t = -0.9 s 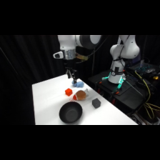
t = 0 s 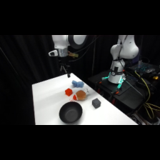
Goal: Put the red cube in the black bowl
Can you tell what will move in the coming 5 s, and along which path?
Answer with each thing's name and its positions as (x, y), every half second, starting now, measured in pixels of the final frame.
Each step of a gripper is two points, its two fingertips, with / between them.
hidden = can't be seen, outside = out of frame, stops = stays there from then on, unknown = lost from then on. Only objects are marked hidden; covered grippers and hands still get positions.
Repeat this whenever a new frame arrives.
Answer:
red cube: (69, 92) (69, 92) (69, 92) (69, 92) (69, 92) (69, 92) (68, 92) (67, 90) (67, 85) (69, 90) (71, 96)
gripper: (63, 74)/(69, 77) (63, 79)/(68, 82) (64, 82)/(69, 85) (64, 86)/(69, 89) (65, 88)/(70, 91) (67, 90)/(71, 93) (68, 91)/(71, 93) (67, 89)/(70, 91) (67, 83)/(70, 85) (70, 86)/(73, 89) (72, 94)/(75, 98)

